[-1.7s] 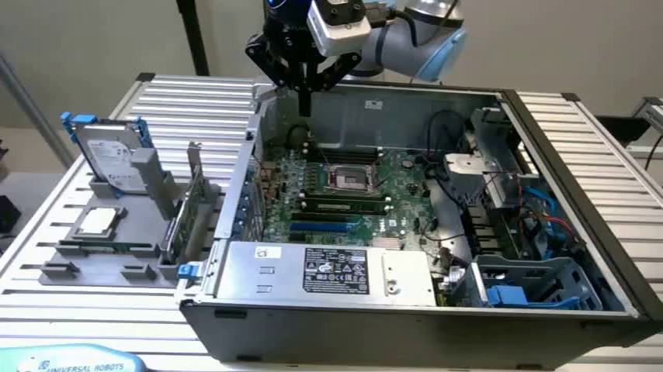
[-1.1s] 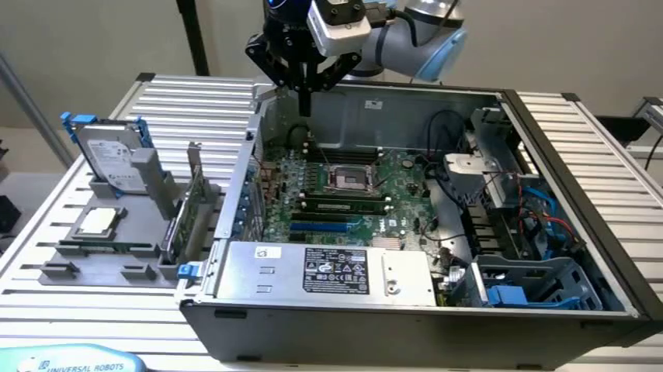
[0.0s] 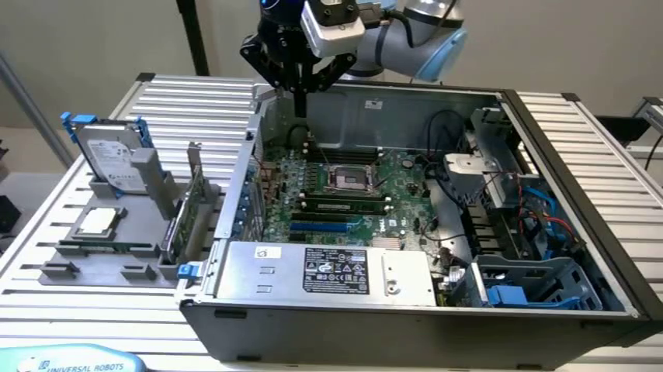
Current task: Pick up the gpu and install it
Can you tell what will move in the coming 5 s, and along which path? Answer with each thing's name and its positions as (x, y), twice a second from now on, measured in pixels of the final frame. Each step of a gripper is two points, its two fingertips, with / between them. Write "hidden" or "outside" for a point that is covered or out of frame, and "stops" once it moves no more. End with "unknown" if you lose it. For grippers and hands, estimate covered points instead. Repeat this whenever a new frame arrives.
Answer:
gripper: (300, 115)/(300, 115) (282, 120)/(282, 120) (263, 125)/(262, 125) (244, 130)/(243, 130) (226, 136)/(225, 136) (208, 141)/(208, 141) (191, 147)/(190, 147) (173, 150)/(173, 150) (163, 151)/(162, 151) stops

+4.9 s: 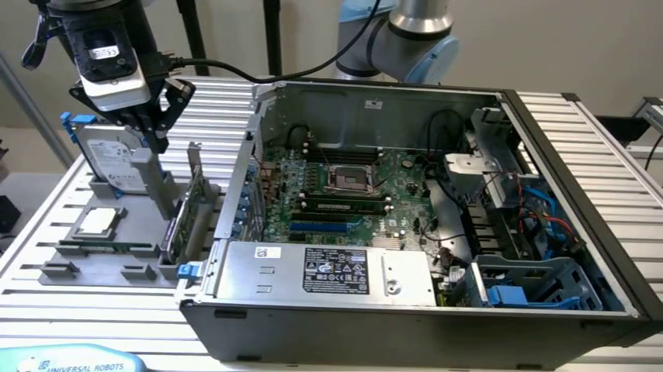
gripper: (163, 151)/(162, 151) (163, 151)/(162, 151) (170, 152)/(155, 151) (177, 152)/(147, 150) (181, 156)/(147, 154) (183, 162)/(149, 160) (185, 167)/(151, 165) (186, 172)/(153, 170) (188, 177)/(155, 175) (190, 182)/(157, 180) (191, 187)/(159, 185)

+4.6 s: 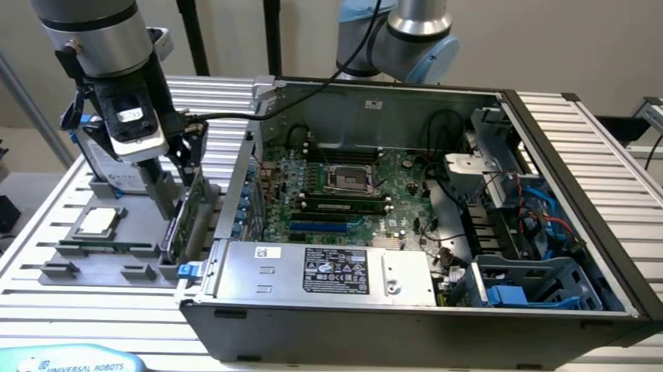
gripper: (190, 183)/(158, 181) (191, 188)/(160, 186) (193, 192)/(162, 191) (194, 198)/(163, 196) (195, 203)/(165, 201) (197, 207)/(167, 205) (198, 211)/(168, 209) stops

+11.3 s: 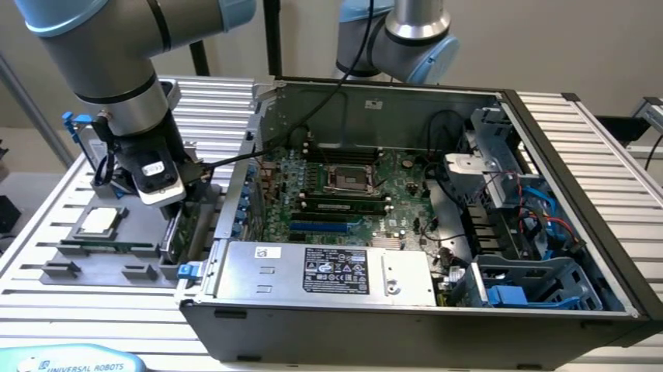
graphics card: (182, 216) (180, 211) (178, 206) (176, 201) (174, 196) (171, 188) (168, 177) (165, 167) (164, 154) (167, 139) (175, 124)
gripper: (190, 214)/(178, 214) (189, 213)/(178, 213) (188, 209)/(176, 209) (185, 203)/(174, 203) (181, 193)/(169, 192) (177, 182)/(164, 181) (173, 169)/(160, 169) (169, 157)/(156, 156) (169, 143)/(155, 142) (174, 128)/(159, 128) (183, 112)/(168, 111)

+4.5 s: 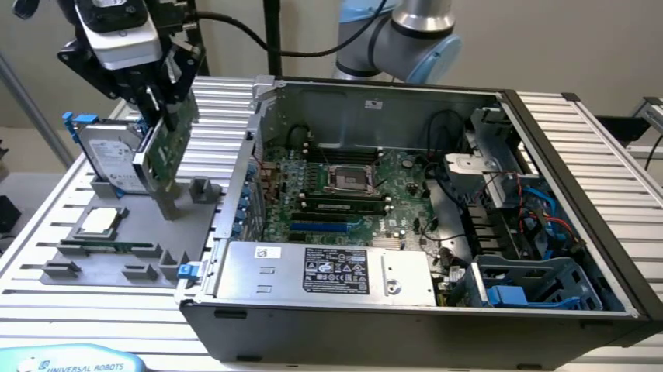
graphics card: (167, 139) (175, 124) (187, 110) (201, 96) (222, 96) (244, 97) (265, 97) (286, 99) (307, 103) (329, 107) (350, 111)
gripper: (174, 128)/(159, 128) (183, 112)/(168, 111) (196, 94)/(180, 94) (212, 77)/(196, 77) (233, 71)/(216, 71) (256, 72)/(239, 71) (278, 73)/(261, 72) (301, 77)/(284, 77) (322, 85)/(306, 84) (343, 91)/(327, 90) (360, 97)/(345, 96)

